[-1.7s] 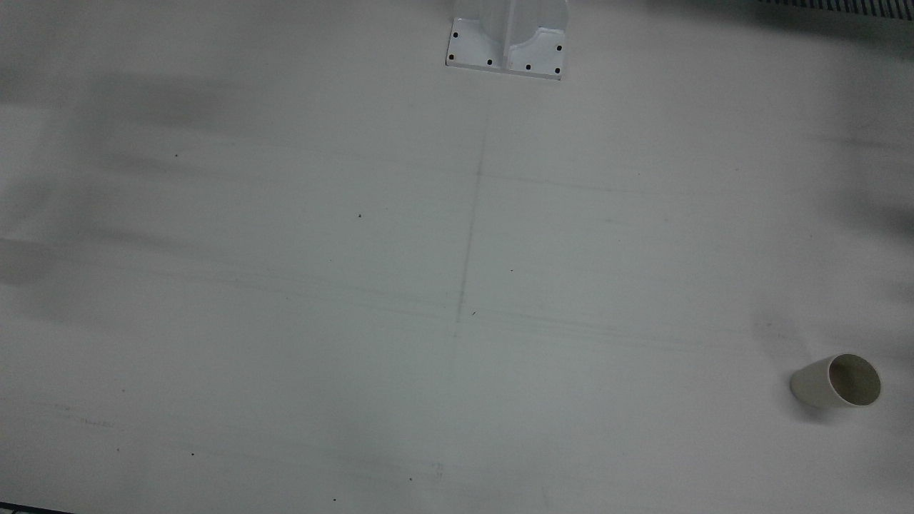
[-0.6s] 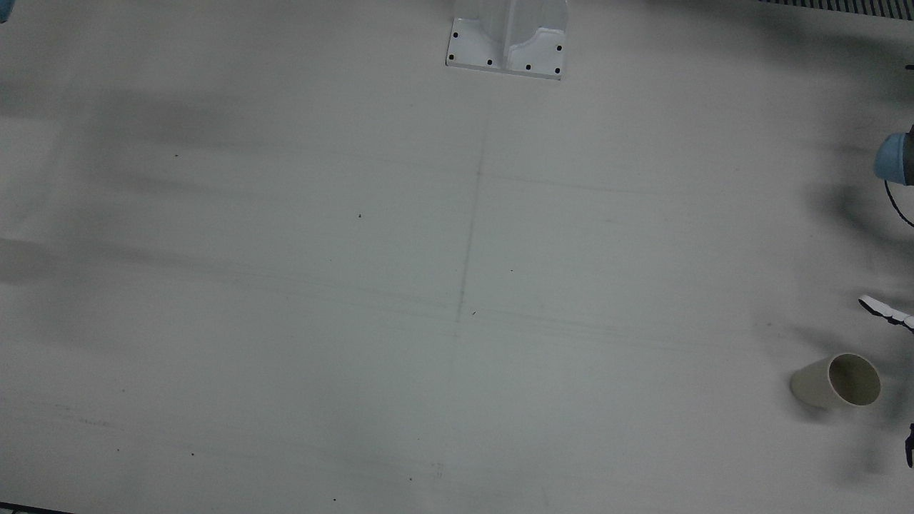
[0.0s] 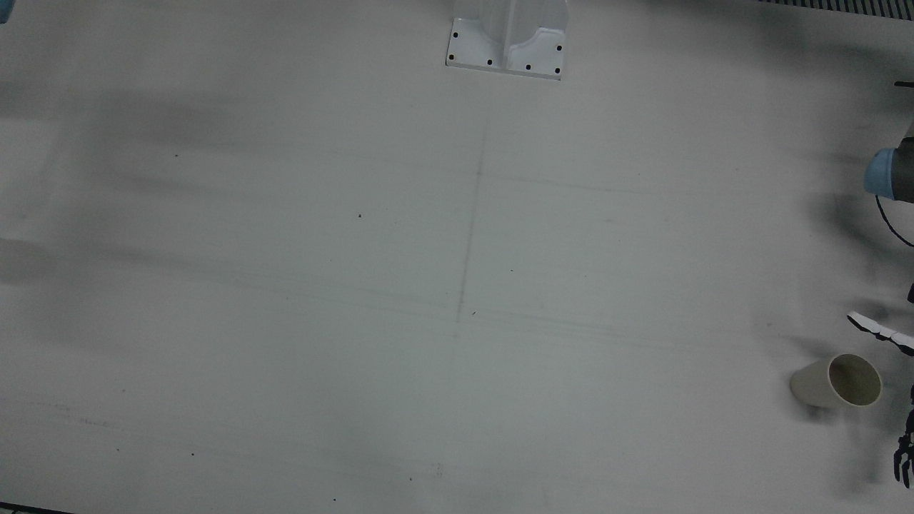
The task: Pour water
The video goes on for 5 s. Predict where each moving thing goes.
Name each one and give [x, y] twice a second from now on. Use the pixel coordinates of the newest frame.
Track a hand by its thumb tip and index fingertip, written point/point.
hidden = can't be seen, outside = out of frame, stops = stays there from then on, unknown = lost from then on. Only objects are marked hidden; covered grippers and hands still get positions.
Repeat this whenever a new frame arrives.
beige cup: [835, 381] [835, 381] [835, 381] [837, 377] [839, 371] [838, 371] [825, 358] [811, 344] [766, 328] [719, 321] [716, 324]
right robot hand: [850, 316]/[907, 485] [835, 318]/[892, 483] [821, 321]/[877, 480] [819, 319]/[854, 445] [821, 315]/[826, 396] [813, 324]/[820, 390] [794, 321]/[798, 375] [774, 318]/[775, 360] [727, 308]/[725, 342] [683, 301]/[680, 333] [681, 304]/[678, 335]

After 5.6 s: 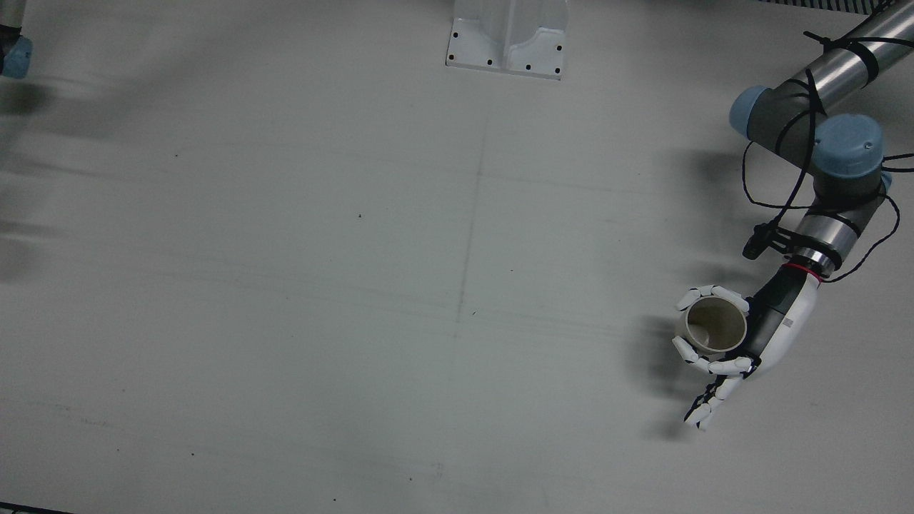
beige cup: [711, 327] [713, 327] [716, 326] [721, 325] [698, 314] [646, 294] [558, 262] [502, 245] [445, 228] [390, 211] [368, 206]
white stacked paper cups: hidden hidden hidden hidden hidden hidden hidden hidden hidden [105, 193] [168, 186]
left robot hand: outside outside outside outside outside outside outside outside outside [85, 161]/[87, 204] [150, 156]/[153, 199]
right robot hand: [678, 307]/[676, 338] [680, 308]/[677, 339] [683, 307]/[680, 339] [688, 305]/[684, 337] [666, 295]/[661, 326] [617, 275]/[609, 305] [543, 237]/[526, 271] [493, 220]/[471, 253] [443, 203]/[416, 234] [395, 187]/[362, 217] [373, 183]/[339, 214]

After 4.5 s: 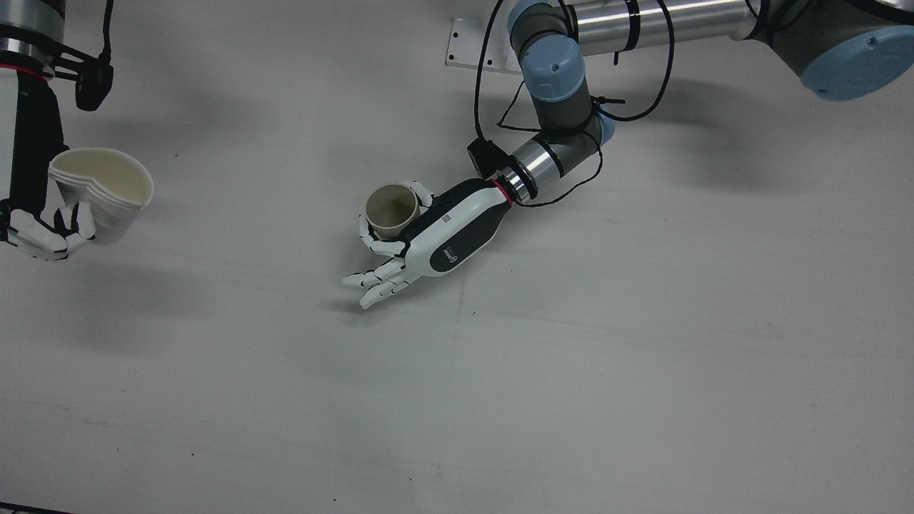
beige cup: [391, 211] [369, 207] [350, 203] [351, 204] [351, 205] [354, 199] [395, 213] [476, 255] [565, 300] [691, 359] [818, 419]
white stacked paper cups: [103, 193] [166, 187] [218, 180] [214, 170] [210, 159] [130, 117] [155, 109] [340, 158] [502, 203] [567, 234] [631, 265]
left robot hand: [83, 161]/[84, 204] [147, 157]/[150, 199] [201, 151]/[205, 193] [197, 142]/[198, 182] [194, 132]/[192, 172] [106, 84]/[107, 126] [36, 47]/[40, 91] outside outside outside outside
right robot hand: [396, 187]/[363, 217] [374, 183]/[339, 214] [356, 180]/[320, 211] [356, 181]/[320, 212] [357, 181]/[320, 213] [360, 175]/[322, 206] [397, 189]/[363, 222] [467, 229]/[443, 263] [546, 273]/[532, 309] [662, 337]/[658, 372] [779, 400]/[783, 436]

